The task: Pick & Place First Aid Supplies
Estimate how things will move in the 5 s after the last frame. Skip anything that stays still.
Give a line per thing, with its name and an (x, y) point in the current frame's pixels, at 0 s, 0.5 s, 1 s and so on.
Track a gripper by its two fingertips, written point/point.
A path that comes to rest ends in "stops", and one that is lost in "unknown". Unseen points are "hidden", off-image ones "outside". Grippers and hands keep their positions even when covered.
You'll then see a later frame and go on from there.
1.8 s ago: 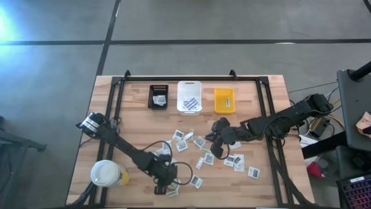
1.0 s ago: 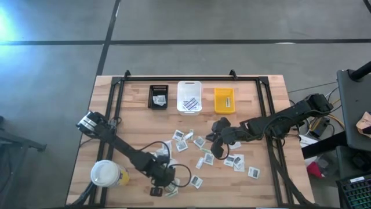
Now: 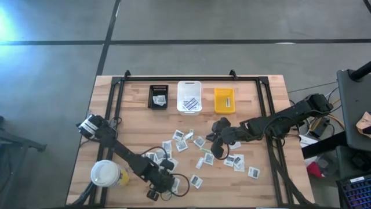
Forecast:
robot's left gripper: (169, 183)/(166, 189) (165, 178)/(163, 184) (164, 180)/(163, 182) (165, 182)/(165, 182) (166, 178)/(166, 178) (169, 184)/(167, 189) (163, 178)/(162, 183) (162, 176)/(161, 180) (161, 178)/(161, 178) (162, 176)/(162, 176) (178, 153)/(178, 153)
robot's right gripper: (206, 139)/(207, 138) (206, 139)/(207, 138) (206, 139)/(207, 138) (207, 140)/(207, 139) (210, 149)/(211, 148) (211, 148)/(211, 147) (211, 148)/(211, 147) (211, 147)/(211, 146) (211, 147)/(211, 146) (211, 149)/(211, 147) (203, 157)/(203, 155)

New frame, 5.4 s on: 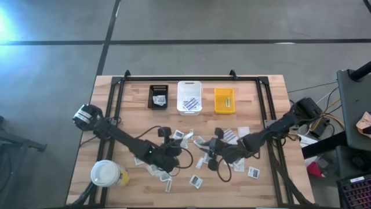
small ointment sachet: (184, 143) (188, 136) (189, 134) (189, 134) (191, 133) (198, 126) (206, 118) hidden hidden hidden hidden
robot's left gripper: (182, 138)/(182, 138) (187, 131)/(187, 131) (189, 128)/(189, 128) (189, 128)/(189, 128) (190, 129)/(190, 130) (185, 125)/(188, 131) (173, 119)/(176, 125) (169, 118)/(172, 123) (172, 120)/(175, 125) (179, 123)/(180, 129) (178, 131)/(178, 137)
robot's right gripper: (199, 148)/(200, 145) (194, 138)/(196, 132) (192, 134)/(194, 129) (192, 131)/(193, 130) (193, 131)/(193, 131) (200, 125)/(200, 125) (213, 109)/(213, 109) (222, 96)/(222, 96) (223, 97)/(223, 97) (225, 100)/(225, 100) (225, 104)/(225, 104)

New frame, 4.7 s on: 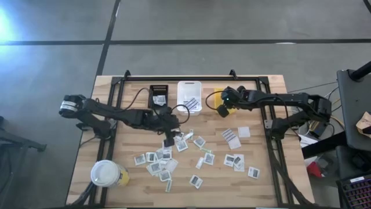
robot's left gripper: (180, 126)/(180, 132) (175, 135)/(175, 141) (165, 140)/(165, 146) (161, 143)/(161, 149) (158, 149)/(158, 155) (165, 146)/(167, 151) (165, 145)/(166, 150) (166, 149)/(166, 154) (165, 148)/(165, 154) (164, 149)/(164, 152) (164, 150)/(164, 151)
robot's right gripper: (225, 101)/(225, 101) (225, 104)/(225, 104) (223, 101)/(226, 99) (225, 106)/(228, 103) (224, 121)/(225, 119) (223, 127)/(225, 125) stops

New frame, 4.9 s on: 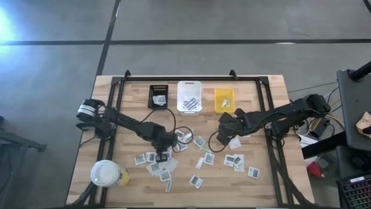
robot's left gripper: (164, 150)/(164, 150) (165, 150)/(165, 150) (165, 146)/(165, 147) (166, 139)/(166, 145) (168, 139)/(166, 144) (168, 141)/(166, 146) (168, 140)/(166, 146) (168, 143)/(165, 149) (166, 143)/(163, 148) (162, 143)/(162, 144) (164, 139)/(164, 139)

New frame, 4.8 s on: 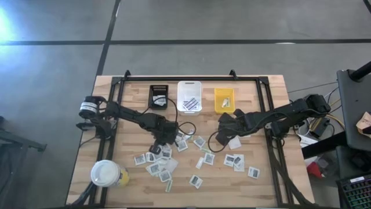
robot's left gripper: (164, 143)/(163, 143) (163, 133)/(163, 133) (162, 118)/(162, 118) (158, 90)/(158, 90) (156, 91)/(156, 91) (155, 95)/(155, 95) (154, 94)/(156, 95) (161, 93)/(164, 96) (166, 107)/(168, 112) (164, 129)/(165, 134) (158, 143)/(158, 148)
robot's right gripper: (223, 127)/(224, 126) (223, 130)/(224, 129) (220, 137)/(220, 136) (217, 142)/(218, 141) (217, 141)/(217, 140) (216, 141)/(217, 140) (216, 142)/(217, 141) (215, 143)/(216, 141) (209, 145)/(209, 143) (204, 140)/(204, 138) (197, 140)/(196, 136)

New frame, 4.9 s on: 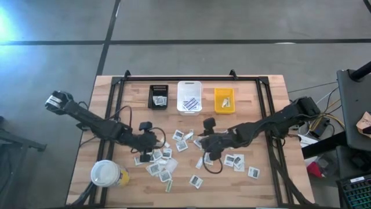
narrow white sachet: (188, 136) (188, 136) (188, 136) hidden hidden hidden hidden (192, 127) (202, 116) (219, 104) hidden
robot's right gripper: (199, 141)/(198, 136) (195, 138)/(193, 134) (192, 139)/(191, 135) (192, 137)/(191, 134) (192, 135)/(191, 133) (192, 132)/(192, 132) (194, 131)/(194, 131) (198, 127)/(198, 127) (208, 117)/(208, 117) (223, 107)/(223, 107) (224, 103)/(224, 103)

